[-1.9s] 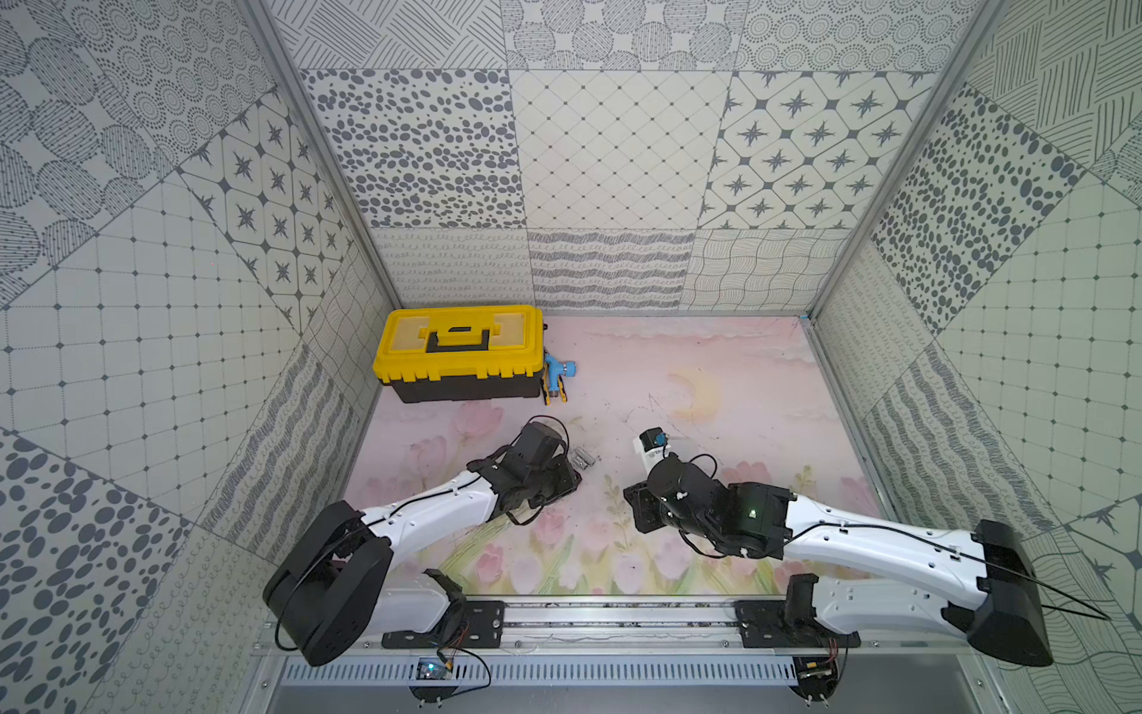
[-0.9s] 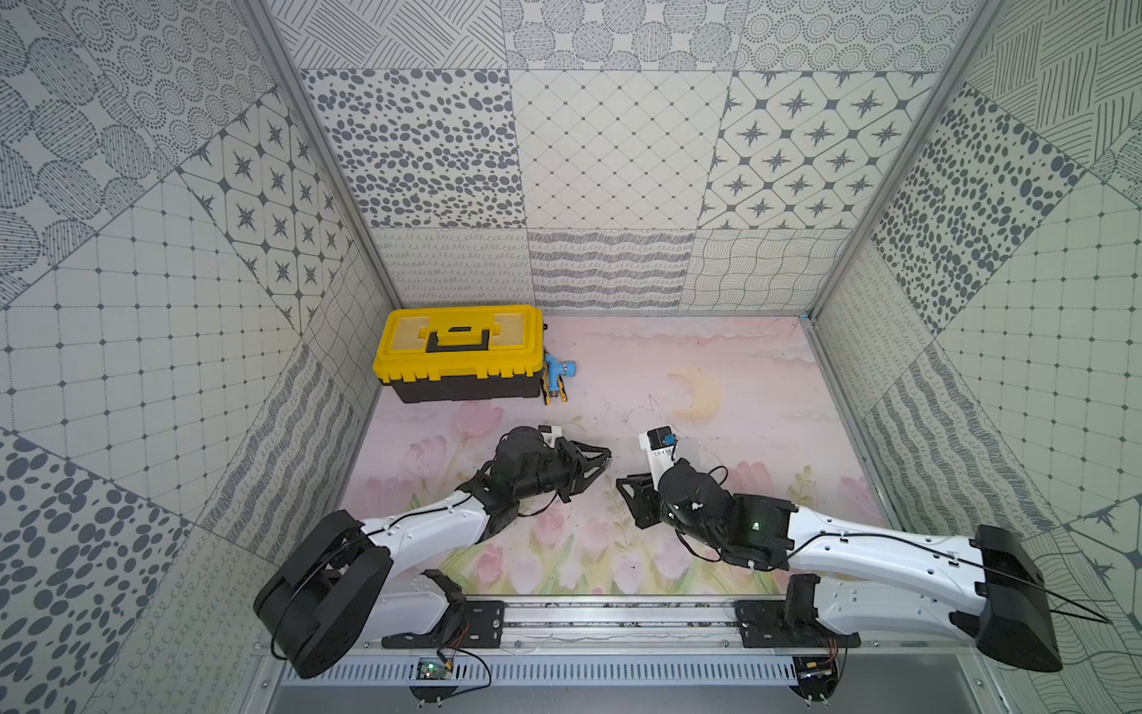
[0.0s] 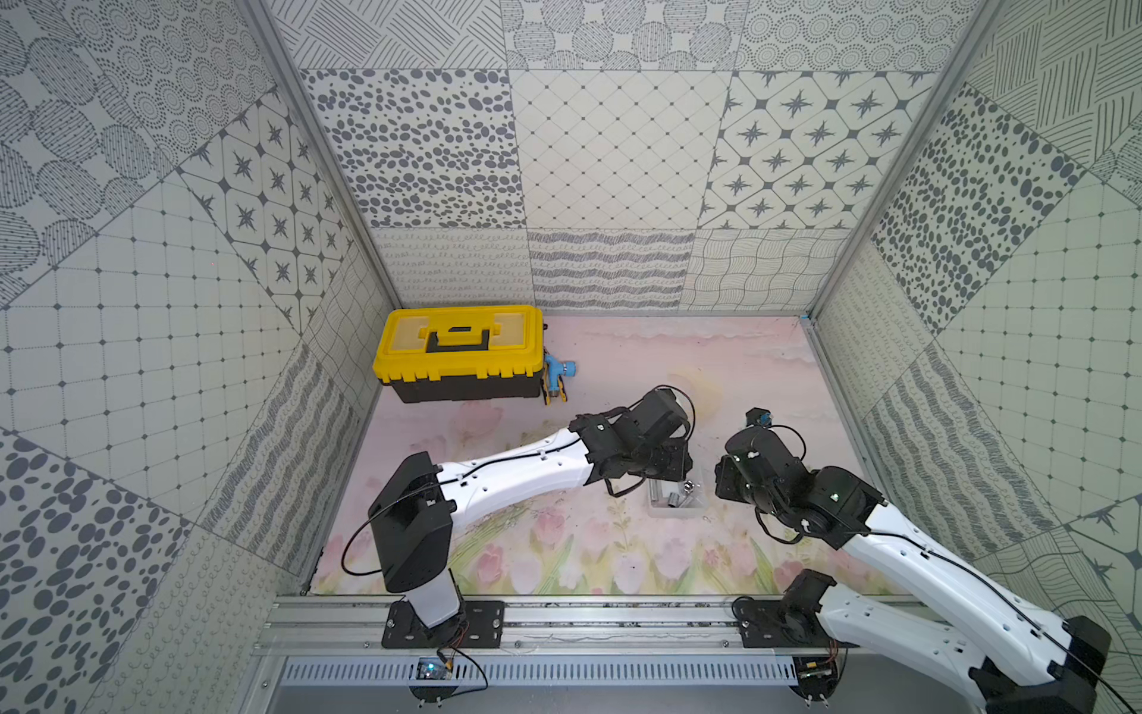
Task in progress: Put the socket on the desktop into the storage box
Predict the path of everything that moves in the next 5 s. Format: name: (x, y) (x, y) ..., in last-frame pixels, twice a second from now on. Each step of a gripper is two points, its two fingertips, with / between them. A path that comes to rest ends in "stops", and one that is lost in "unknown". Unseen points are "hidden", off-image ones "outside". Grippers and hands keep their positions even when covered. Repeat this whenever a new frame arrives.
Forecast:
left gripper: (687, 475)/(685, 469) (678, 494)/(676, 489) (677, 496)/(675, 490) (677, 497)/(674, 491) (680, 498)/(671, 491) (624, 475)/(619, 467) (574, 465)/(570, 458) (547, 475)/(542, 468) stops
right gripper: (717, 475)/(723, 466) (719, 480)/(724, 471) (720, 480)/(726, 471) (720, 480)/(726, 471) (719, 480)/(724, 471) (662, 472)/(669, 465) (612, 459)/(620, 452) (584, 449)/(591, 441) (580, 454)/(587, 447) stops

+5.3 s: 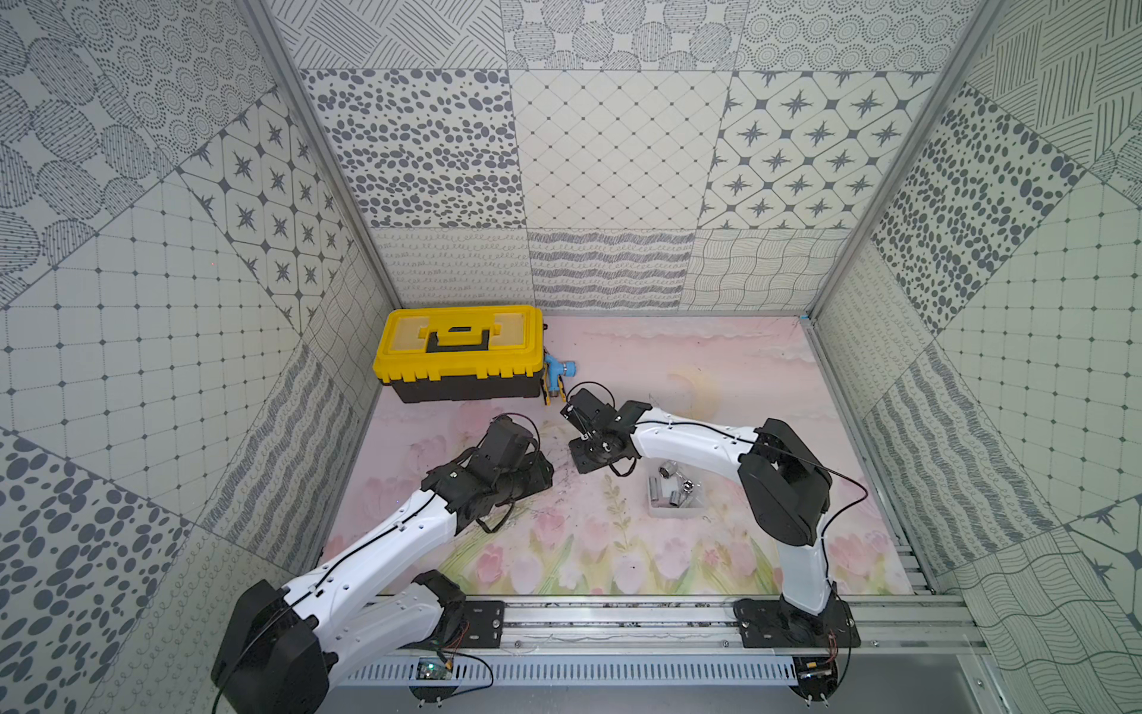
long silver socket: hidden hidden hidden hidden (598, 477) (617, 477) (638, 478) (642, 478) (650, 477) (652, 476) (677, 465)
left gripper: (551, 482)/(546, 473) (550, 482)/(544, 473) (550, 482)/(544, 473) (550, 482)/(544, 473) (570, 469)/(563, 460) (609, 470)/(603, 461) (645, 475)/(640, 466) (648, 474)/(643, 468) (653, 473)/(650, 468) (656, 471)/(652, 464) (642, 461)/(637, 453)
right gripper: (575, 462)/(583, 455) (571, 466)/(580, 459) (569, 469)/(578, 462) (571, 469)/(578, 462) (591, 479)/(597, 474) (614, 485)/(619, 479) (632, 487)/(638, 482) (636, 488)/(641, 482) (640, 488)/(645, 482) (643, 485)/(649, 480) (672, 475)/(677, 470)

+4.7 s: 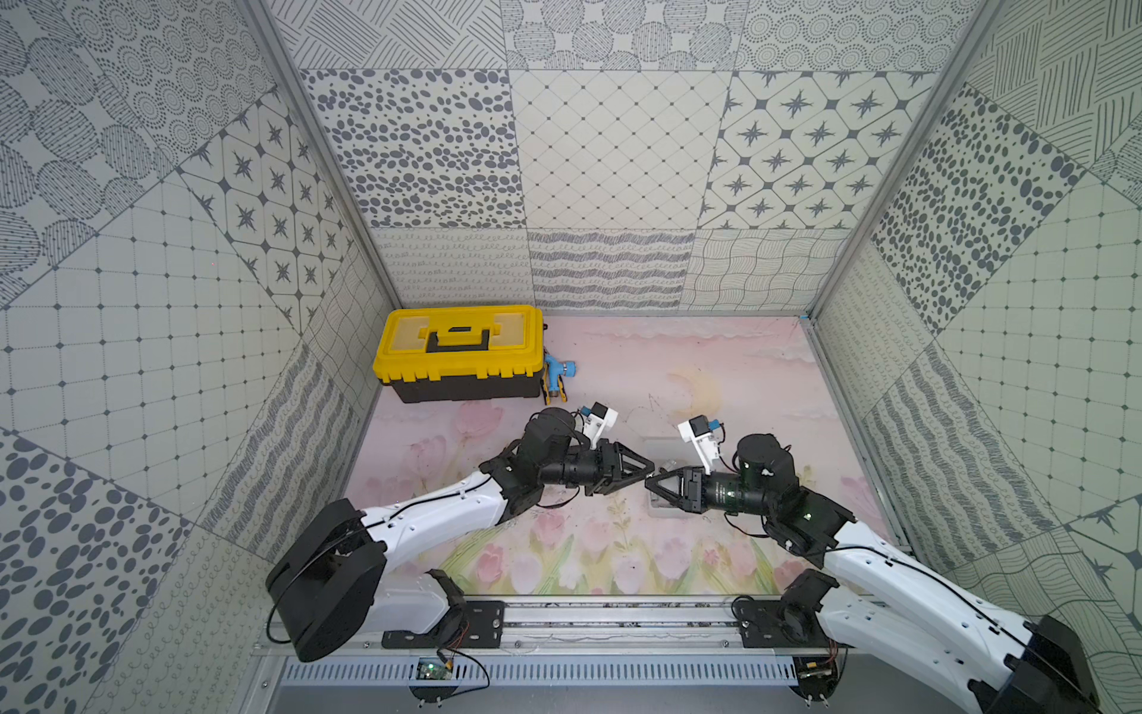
long silver socket: (651, 475) (694, 459) hidden hidden (655, 491) hidden (653, 491) (653, 491) (653, 491) hidden hidden
long silver socket: hidden hidden hidden hidden hidden (585, 459) hidden hidden hidden (614, 466) (637, 473)
left gripper: (655, 469)/(651, 462) (633, 455)/(628, 446) (610, 457)/(603, 450) (602, 460)/(595, 452) (594, 462)/(587, 455) (575, 467)/(569, 458) (563, 470)/(558, 461) (558, 472)/(553, 464) (563, 469)/(557, 461) (585, 452)/(580, 444) (639, 466)/(633, 459)
right gripper: (644, 484)/(649, 478) (691, 469)/(696, 464) (689, 484)/(692, 478) (673, 486)/(678, 482) (657, 489)/(664, 486) (600, 477)/(607, 471) (583, 469)/(591, 461) (582, 464)/(589, 458) (588, 468)/(594, 463) (612, 478)/(617, 473) (633, 486)/(639, 480)

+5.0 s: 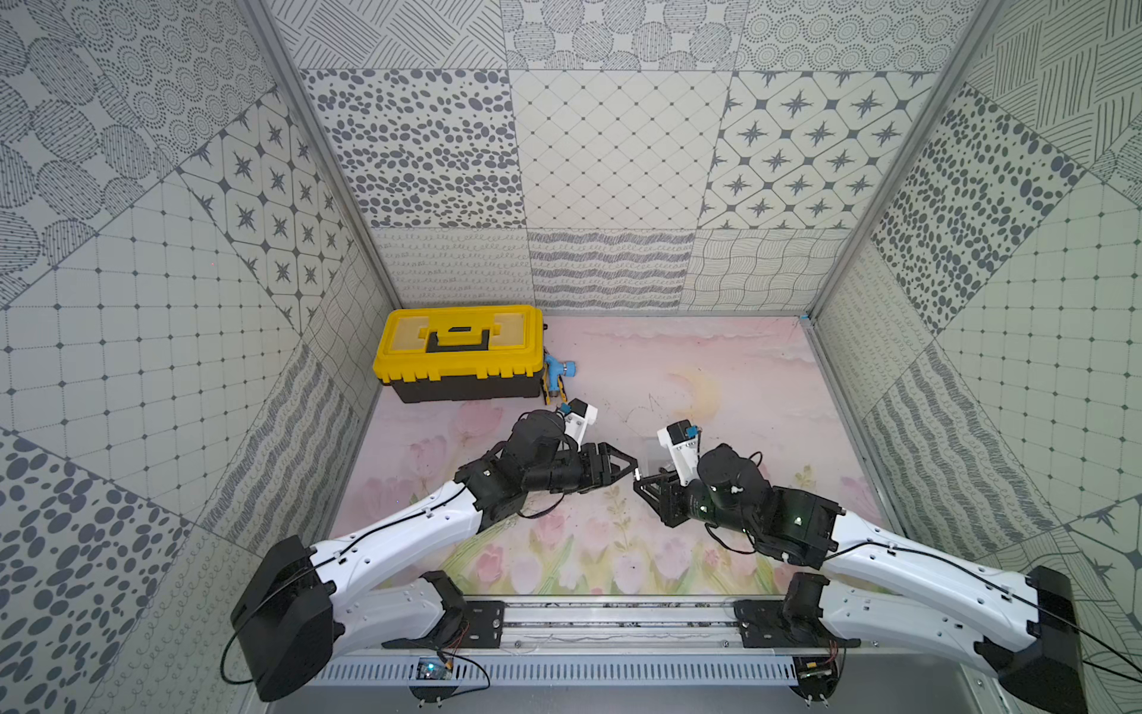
long silver socket: (637, 473) (635, 477) (636, 476) (639, 471) (641, 470) (642, 470) (648, 462) (682, 448) hidden hidden hidden
left gripper: (639, 466)/(633, 459) (642, 469)/(639, 462) (640, 463)/(637, 457) (646, 459)/(643, 452) (647, 460)/(643, 452) (648, 460)/(644, 453) (651, 448)/(647, 439) (618, 423)/(612, 416) (577, 425)/(570, 418) (555, 447)/(548, 440) (550, 461)/(542, 453)
right gripper: (633, 486)/(639, 480) (632, 489)/(637, 484) (637, 482)/(641, 477) (636, 482)/(641, 476) (638, 481)/(642, 476) (640, 480)/(644, 475) (646, 476)/(651, 471) (679, 461)/(684, 455) (688, 458)/(694, 453) (670, 473)/(675, 469) (648, 477)/(669, 473)

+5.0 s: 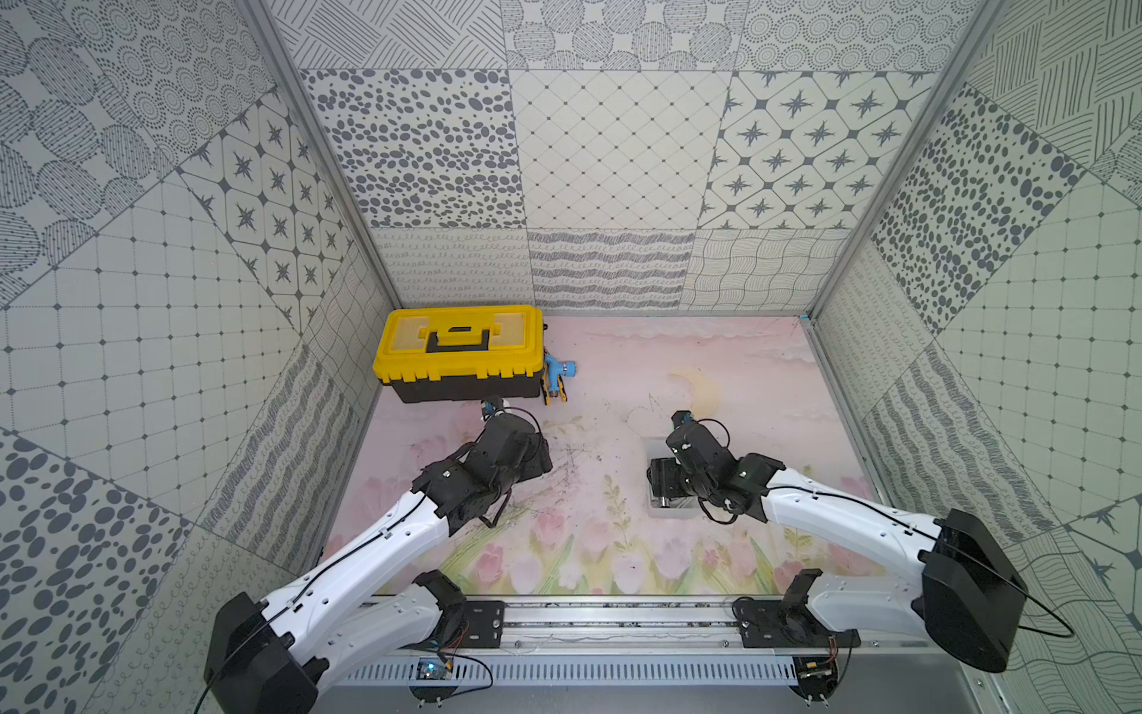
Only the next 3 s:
left gripper: (550, 461)/(542, 453) (547, 422)/(531, 415) (522, 400)/(498, 396) (503, 409)/(472, 407) (502, 427)/(469, 427) (503, 419)/(471, 419) (503, 416)/(471, 416)
right gripper: (648, 477)/(669, 473) (695, 426)/(720, 431) (766, 430)/(791, 437) (747, 414)/(775, 419) (735, 403)/(764, 409) stops

